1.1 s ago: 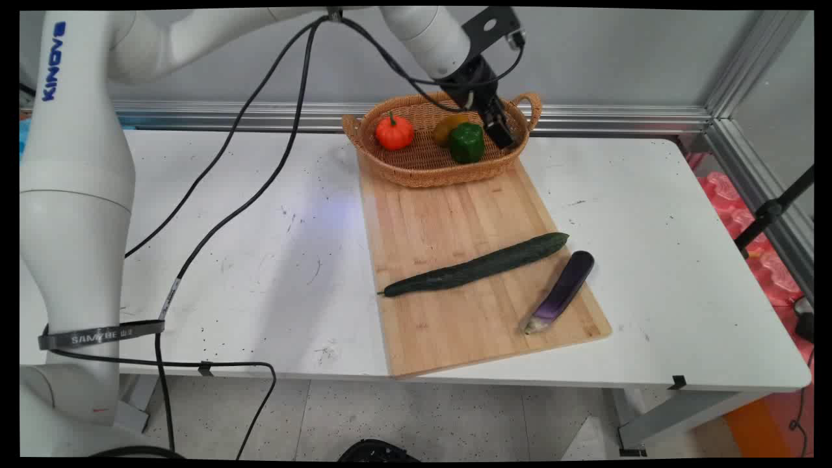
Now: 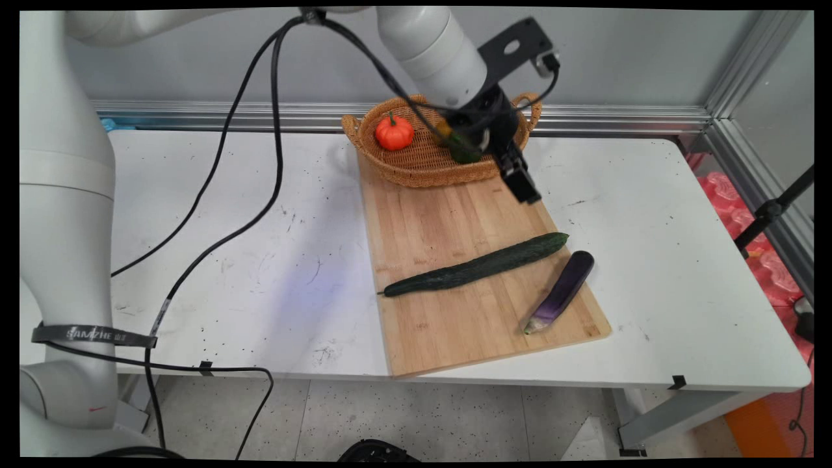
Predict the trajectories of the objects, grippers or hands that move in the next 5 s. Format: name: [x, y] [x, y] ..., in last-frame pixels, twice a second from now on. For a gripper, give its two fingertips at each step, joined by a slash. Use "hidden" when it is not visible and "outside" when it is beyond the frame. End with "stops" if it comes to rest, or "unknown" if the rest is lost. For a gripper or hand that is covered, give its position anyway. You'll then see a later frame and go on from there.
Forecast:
long green cucumber: [476, 268] [476, 268] [476, 268] [476, 268] [476, 268] [476, 268] [477, 267] [480, 258] [484, 217] [488, 154] [482, 128]
robot gripper: [530, 200]/[516, 166] [506, 244]/[494, 209] [480, 276]/[469, 239] [476, 283]/[462, 249] [482, 282]/[467, 250] [492, 281]/[475, 250] [489, 276]/[480, 256] [492, 266]/[485, 248] [497, 225]/[489, 207] [498, 161]/[491, 143] [490, 136]/[484, 120]

